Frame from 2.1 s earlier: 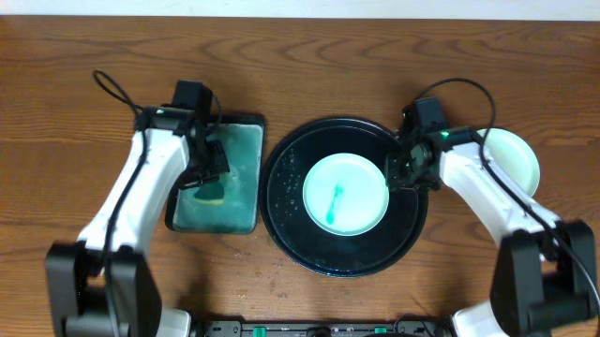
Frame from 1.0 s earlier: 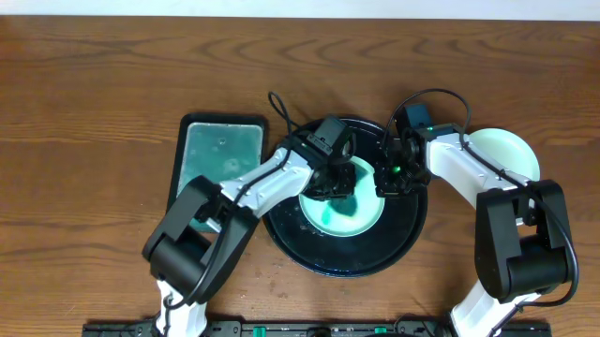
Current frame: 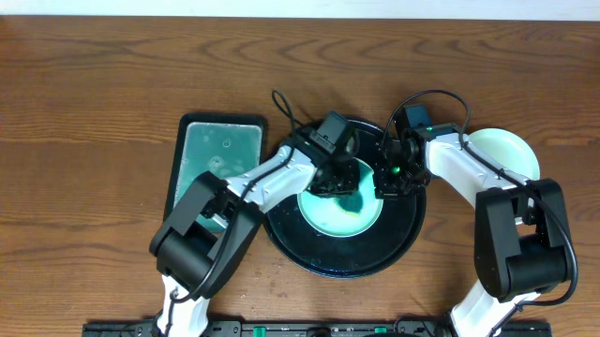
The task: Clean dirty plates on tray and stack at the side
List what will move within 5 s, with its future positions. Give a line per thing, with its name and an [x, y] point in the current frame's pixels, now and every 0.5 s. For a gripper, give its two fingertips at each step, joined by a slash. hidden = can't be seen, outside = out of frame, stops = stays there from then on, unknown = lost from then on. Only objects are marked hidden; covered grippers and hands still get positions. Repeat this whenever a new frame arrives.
mint green plate: [339, 196] [339, 196] [336, 196] [335, 196] [327, 190] [250, 135] [211, 117] [201, 107] [206, 98] [212, 96] [232, 95]
green and yellow sponge: [349, 200] [325, 214] [287, 199] [218, 186] [203, 202] stops
robot's left gripper: [354, 190]/[356, 190] [326, 209]/[328, 209] [282, 187]/[284, 187] [200, 161]/[202, 161] [186, 189]/[205, 180] [170, 181]/[205, 164] [164, 182]/[202, 165] stops
robot's right gripper: [377, 197]/[377, 197] [377, 198]/[377, 198] [373, 199]/[373, 199] [373, 199]/[373, 199] [370, 190]/[370, 190] [294, 111]/[294, 111] [251, 102]/[251, 102] [244, 95]/[244, 95] [247, 89]/[247, 89] [247, 89]/[247, 89] [296, 95]/[296, 95]

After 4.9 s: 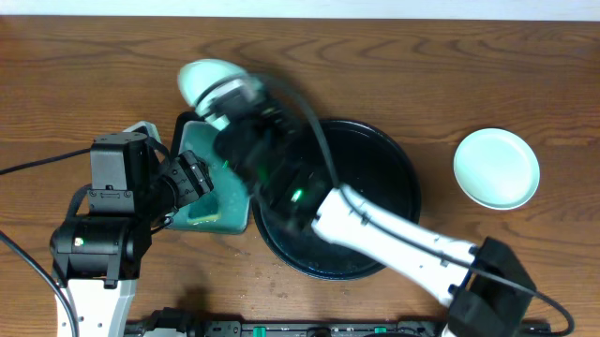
mint green plate: [217, 95] [291, 95] [479, 146] [509, 160] [500, 166] stops
green and yellow sponge: [203, 207] [203, 207] [203, 207] [203, 207] [203, 207] [203, 207] [203, 207] [203, 207] [203, 207] [200, 198] [197, 190]
robot's left gripper: [164, 182]/[202, 165] [164, 182]/[202, 165] [164, 182]/[202, 165] [164, 182]/[202, 165] [164, 182]/[202, 165] [164, 182]/[202, 164] [164, 181]/[202, 164] [164, 181]/[202, 164] [164, 182]/[202, 164] [139, 187]/[181, 174] [149, 190]/[189, 186]
robot's right gripper: [275, 90]/[275, 90] [359, 86]/[359, 86] [556, 170]/[556, 170] [504, 149]/[519, 168] [381, 166]/[421, 156] [380, 145]/[425, 119] [402, 212]/[450, 191] [400, 205]/[447, 187] stops

